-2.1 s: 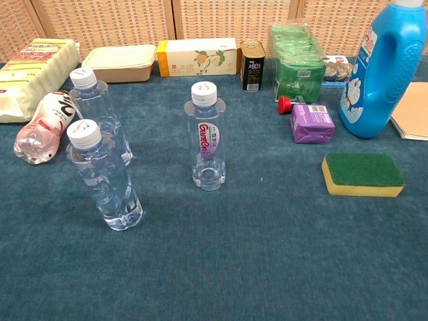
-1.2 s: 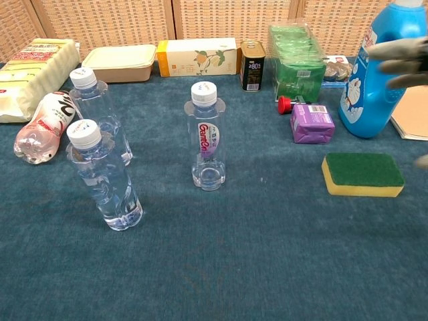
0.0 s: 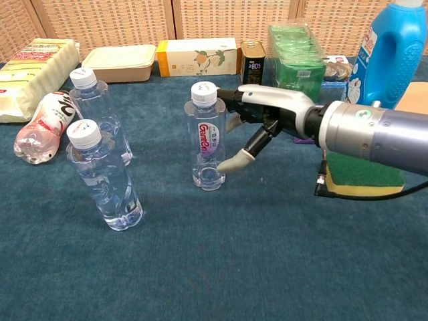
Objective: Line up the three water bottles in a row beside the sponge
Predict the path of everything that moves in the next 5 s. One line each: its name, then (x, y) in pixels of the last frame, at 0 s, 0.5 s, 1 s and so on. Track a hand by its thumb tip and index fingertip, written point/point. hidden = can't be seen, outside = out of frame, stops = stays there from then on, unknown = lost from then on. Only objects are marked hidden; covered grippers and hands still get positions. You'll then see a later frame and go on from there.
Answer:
clear Ganten water bottle: (207, 136) (220, 135) (268, 120) (301, 129) (318, 130) (325, 131) stops
left robot hand: outside outside outside outside outside outside outside outside outside (16, 204)/(65, 117) (87, 215)/(119, 132)
right robot hand: (218, 168)/(197, 100) (220, 152)/(215, 110) (270, 138)/(264, 94) (304, 146)/(298, 105) (325, 146)/(307, 104) (365, 136)/(327, 82) outside outside outside outside outside

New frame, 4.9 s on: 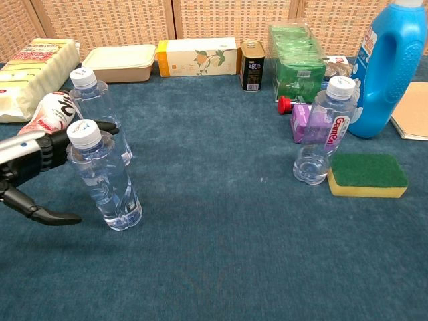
clear white-capped water bottle: (105, 177) (110, 171) (132, 158) (178, 128) (235, 128) (256, 133) (259, 135) stops
left robot hand: (80, 219)/(116, 126) (114, 197)/(133, 156) (140, 183)/(154, 145) (186, 154)/(197, 117) (243, 150)/(251, 113) (264, 154)/(269, 117) (265, 156)/(267, 101) (243, 123)/(240, 61) (194, 50)/(185, 13) (95, 44)/(92, 3) (58, 109)/(60, 41)

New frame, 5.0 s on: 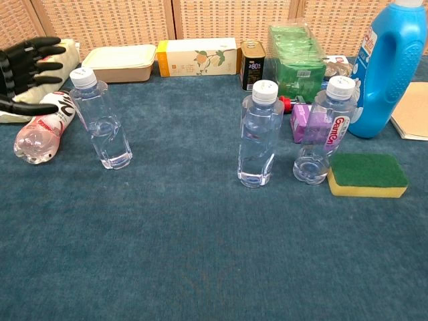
clear white-capped water bottle: (101, 120) (101, 120) (104, 120) (128, 126) (167, 133) (182, 137) (182, 139) (171, 140) (160, 141) stops
left robot hand: (58, 109)/(60, 41) (101, 136)/(103, 74) (123, 126)/(134, 94) (148, 131)/(154, 120) (189, 139)/(194, 127) (203, 145)/(210, 127) (204, 152)/(216, 116) (194, 150)/(203, 96) (184, 149)/(190, 88) (170, 146)/(176, 78) (110, 115)/(118, 39)

